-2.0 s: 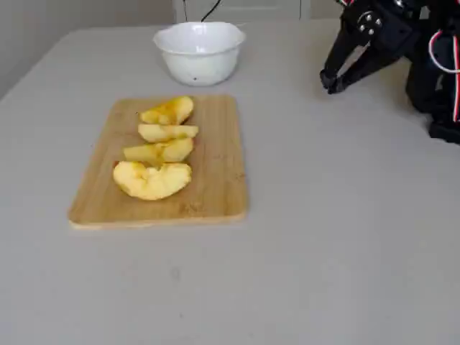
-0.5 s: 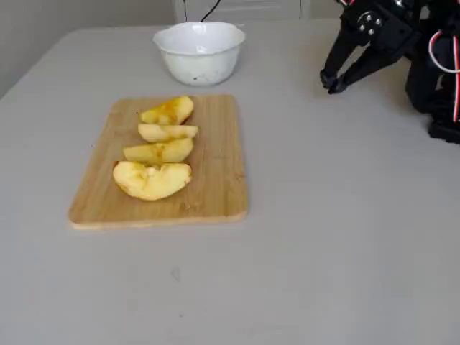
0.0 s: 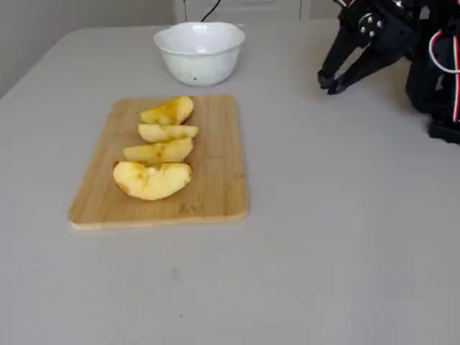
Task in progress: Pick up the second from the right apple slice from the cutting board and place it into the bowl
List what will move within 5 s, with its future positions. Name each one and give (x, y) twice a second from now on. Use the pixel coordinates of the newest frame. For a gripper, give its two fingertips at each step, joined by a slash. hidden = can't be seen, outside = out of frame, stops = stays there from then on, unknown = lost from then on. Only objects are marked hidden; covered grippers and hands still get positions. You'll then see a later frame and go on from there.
thin pale apple slice: (167, 133) (167, 133) (167, 133) (167, 133) (168, 131) (171, 127) (153, 100) hidden hidden hidden hidden
black robot gripper: (324, 88)/(331, 93) (278, 55)/(307, 55) (195, 80)/(230, 68) (152, 119)/(192, 103) (151, 133)/(186, 119) (165, 138)/(188, 128) (149, 114)/(172, 107) outside outside outside outside

